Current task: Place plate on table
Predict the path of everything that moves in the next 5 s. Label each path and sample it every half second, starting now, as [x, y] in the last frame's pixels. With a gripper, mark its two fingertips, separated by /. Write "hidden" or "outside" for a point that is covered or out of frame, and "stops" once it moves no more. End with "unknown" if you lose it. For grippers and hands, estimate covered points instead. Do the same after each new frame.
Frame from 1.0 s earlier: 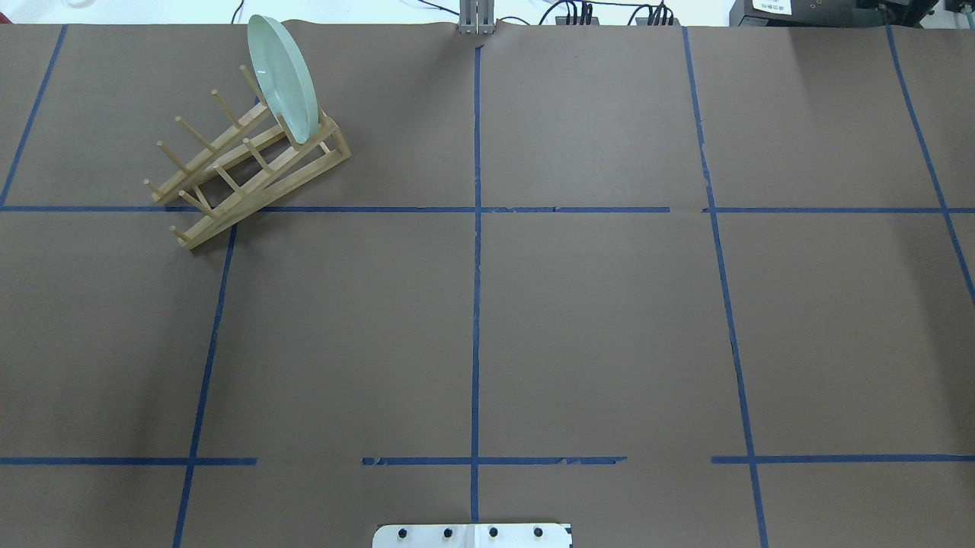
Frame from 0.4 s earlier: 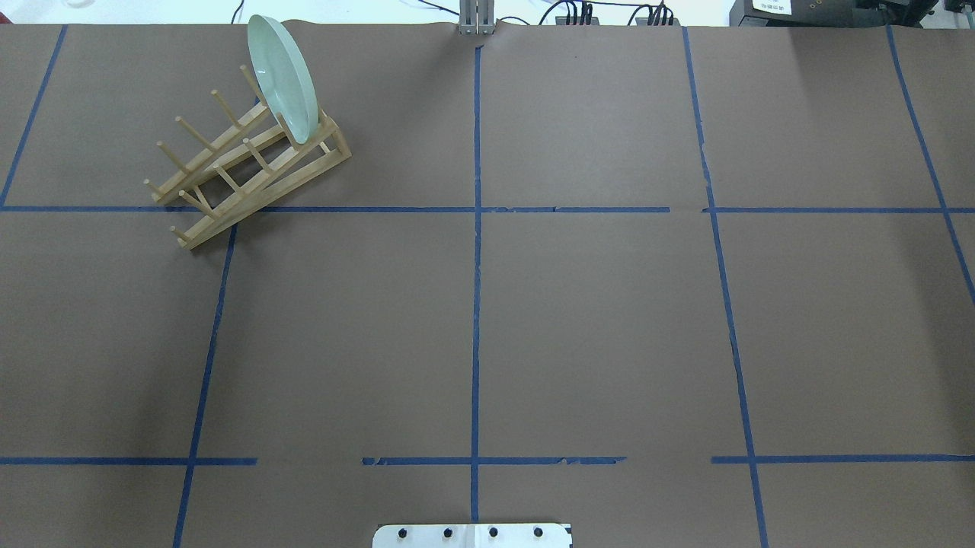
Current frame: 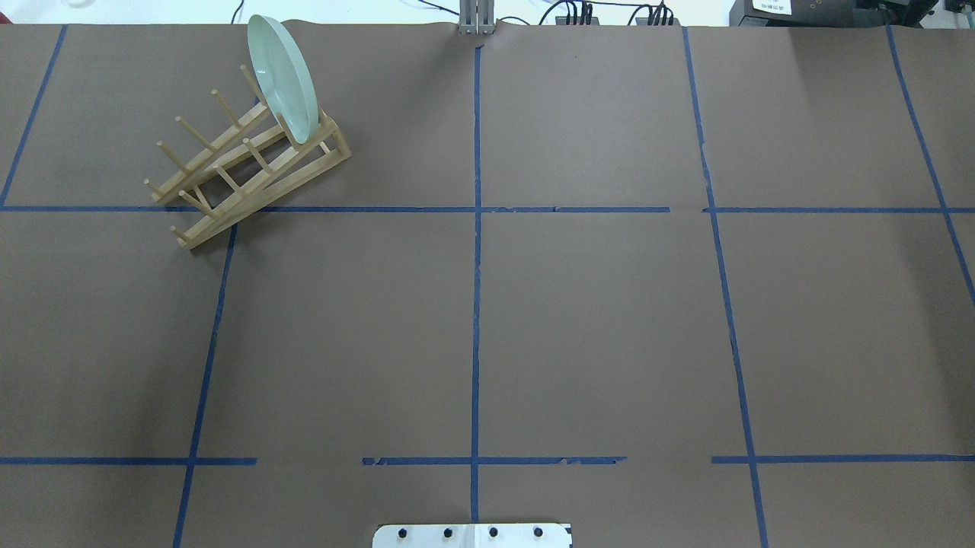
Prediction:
pale green plate: [283, 79] [283, 79] [283, 79] [283, 79] [283, 79] [283, 79] [283, 79] [283, 79] [296, 72] [301, 61] [321, 72]
black robot gripper: outside outside outside outside [133, 39]/[94, 80] [196, 35]/[159, 64] [251, 34]/[217, 53] [279, 41]/[248, 61] [297, 18]/[285, 27] [300, 4]/[288, 11] [328, 3]/[316, 11]

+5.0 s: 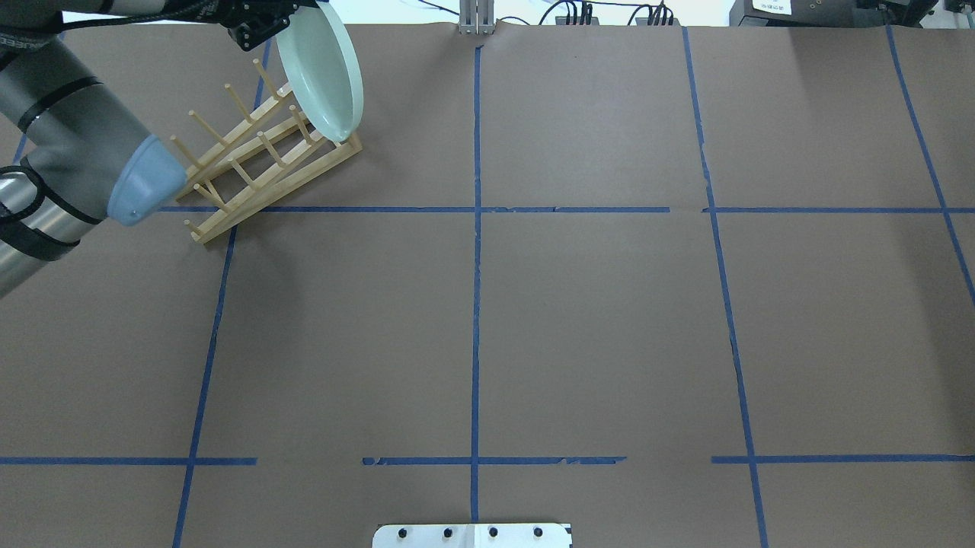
pale green plate: [320, 68] [337, 139] [345, 302] [349, 327] [353, 349] stops
black robot gripper: [326, 0]/[314, 8] [361, 75]/[350, 83] [395, 262]/[387, 270] [403, 289]/[395, 296] [395, 293]/[380, 300] [290, 156]/[233, 170] [236, 85]/[157, 102] outside outside outside outside

